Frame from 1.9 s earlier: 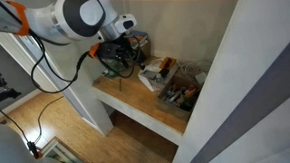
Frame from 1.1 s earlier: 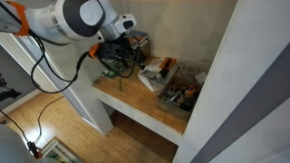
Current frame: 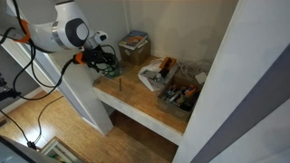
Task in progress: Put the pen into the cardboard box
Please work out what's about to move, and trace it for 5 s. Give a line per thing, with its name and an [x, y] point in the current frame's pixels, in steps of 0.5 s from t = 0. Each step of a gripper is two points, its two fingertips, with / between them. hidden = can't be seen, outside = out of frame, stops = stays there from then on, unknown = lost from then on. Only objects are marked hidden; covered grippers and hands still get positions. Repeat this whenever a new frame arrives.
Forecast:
dark pen: [120, 85] [120, 85] [120, 85] [120, 85] [120, 85] [120, 85] [120, 85] [120, 85] [120, 85] [120, 85] [125, 76]
gripper: [113, 69]/[100, 71] [113, 69]/[99, 71] [111, 70]/[98, 73] [114, 74]/[102, 77] [117, 77]/[105, 79] [120, 78]/[109, 80] [124, 79]/[113, 82] [125, 81]/[115, 83] [123, 83]/[118, 84] [121, 84]/[120, 84] [124, 76]/[123, 76]

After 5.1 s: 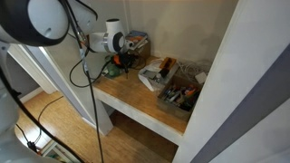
dark pen: [127, 72] [135, 70] [143, 67] [152, 68] [162, 74] [172, 81] [173, 87] [171, 91] [169, 95] stops
gripper: [128, 72]/[126, 72] [142, 66]/[141, 66] [142, 66]/[140, 67] [159, 64]/[157, 64] [177, 72]/[175, 72] [178, 79]/[177, 79] [184, 81]/[183, 81] [180, 87]/[179, 86] [177, 91]/[176, 90] [179, 90]/[175, 85] [182, 79]/[171, 72]

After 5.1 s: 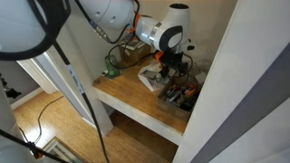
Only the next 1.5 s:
gripper: [180, 77]/[168, 70] [171, 75]/[156, 69] [162, 69]/[147, 65] [148, 58]/[133, 55]

